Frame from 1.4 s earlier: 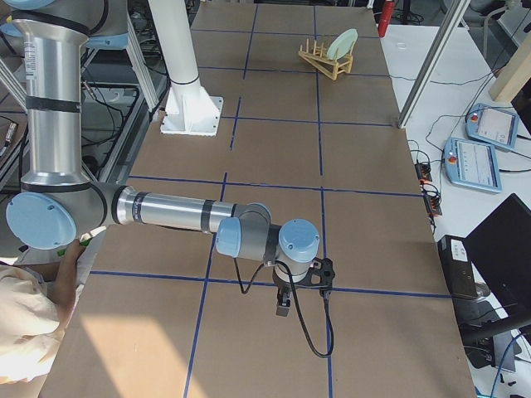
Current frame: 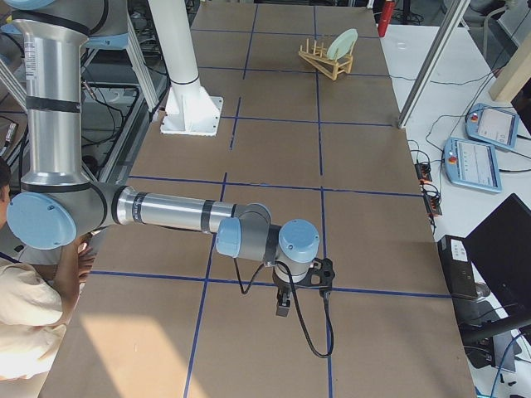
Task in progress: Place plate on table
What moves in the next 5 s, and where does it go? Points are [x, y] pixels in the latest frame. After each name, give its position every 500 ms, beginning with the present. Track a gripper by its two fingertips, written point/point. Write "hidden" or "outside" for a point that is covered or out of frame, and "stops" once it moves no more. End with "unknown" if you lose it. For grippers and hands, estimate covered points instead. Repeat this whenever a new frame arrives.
pale green plate: [342, 45] [342, 45] [342, 45] [343, 45] [343, 45] [344, 40] [345, 35] [342, 33] [314, 56] [285, 79] [278, 86]
right gripper: outside outside [347, 20]/[360, 14] [350, 25]/[359, 21] [354, 32]/[359, 30] [357, 29]/[360, 27] [358, 24]/[361, 22] [357, 22]/[360, 21] [328, 54]/[331, 55] [299, 86]/[302, 89] [289, 94]/[292, 97]

